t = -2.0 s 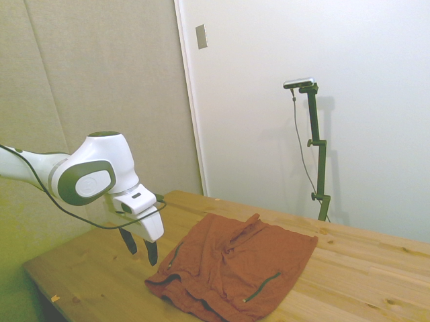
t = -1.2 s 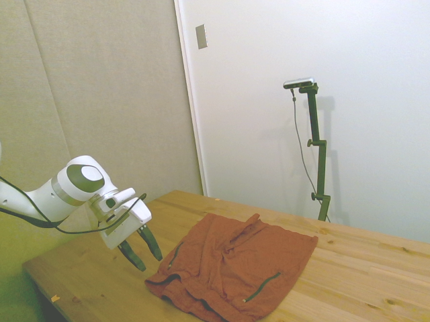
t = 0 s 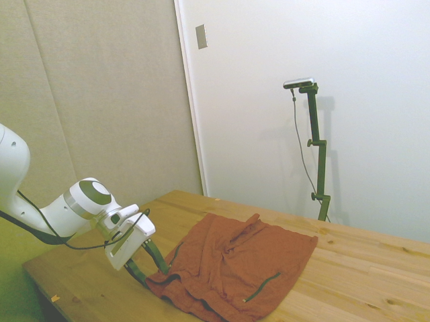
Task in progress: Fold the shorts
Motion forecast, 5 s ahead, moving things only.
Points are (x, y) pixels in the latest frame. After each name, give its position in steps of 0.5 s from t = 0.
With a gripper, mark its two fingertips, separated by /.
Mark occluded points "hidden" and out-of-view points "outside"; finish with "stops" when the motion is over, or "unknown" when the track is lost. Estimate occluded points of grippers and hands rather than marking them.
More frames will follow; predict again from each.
rust-orange shorts: (232, 264) (232, 264) (232, 264) (232, 264) (233, 265) (238, 269) (244, 272) (246, 276) stops
gripper: (165, 271)/(151, 285) (165, 271)/(153, 282) (161, 276)/(154, 282) (158, 278)/(158, 279) (160, 254)/(160, 254) (179, 256)/(179, 256) (202, 270)/(202, 270) (251, 316)/(251, 316) outside (273, 319)/(258, 304) (239, 263)/(219, 258)

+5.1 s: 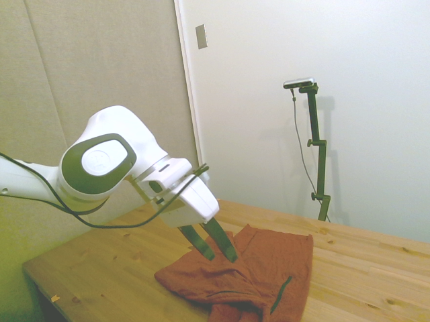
gripper: (229, 255)/(210, 255) (198, 236)/(183, 248) (173, 235)/(161, 253) (157, 255)/(143, 275) (172, 261)/(157, 281) (181, 258)/(167, 277) (187, 254)/(174, 272) (184, 259)/(174, 272) (181, 265)/(176, 271) (181, 265)/(181, 265) (198, 243)/(198, 243)

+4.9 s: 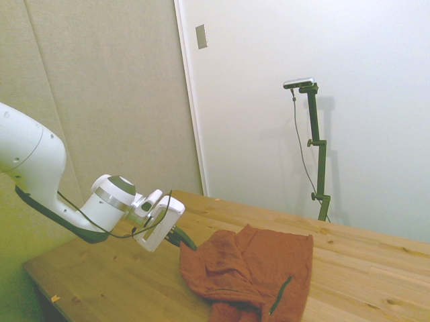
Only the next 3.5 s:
rust-orange shorts: (252, 276) (259, 275) (263, 274) (265, 274) (268, 274) (272, 275) stops
gripper: (193, 249)/(193, 249) (221, 225)/(221, 225) (249, 211)/(249, 211) (280, 208)/(280, 208) (305, 214)/(305, 214) (320, 205)/(316, 206) (279, 208)/(268, 209) (192, 209)/(172, 204)

